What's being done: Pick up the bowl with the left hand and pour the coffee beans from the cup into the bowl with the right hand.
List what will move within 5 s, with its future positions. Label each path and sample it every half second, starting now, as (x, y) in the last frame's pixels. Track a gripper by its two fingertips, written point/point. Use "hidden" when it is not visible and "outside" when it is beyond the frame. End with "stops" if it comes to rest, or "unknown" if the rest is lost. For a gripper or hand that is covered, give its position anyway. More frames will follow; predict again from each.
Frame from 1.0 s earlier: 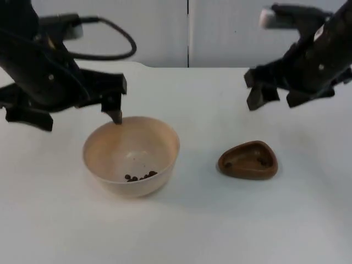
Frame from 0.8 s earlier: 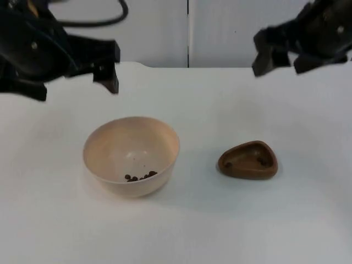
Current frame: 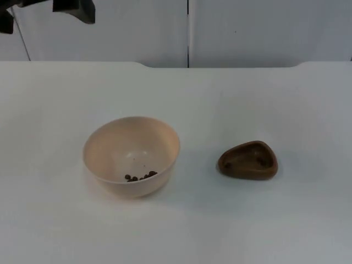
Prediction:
robot's left gripper: (15, 23)/(81, 15) outside/(51, 25) outside outside outside outside outside outside outside outside outside

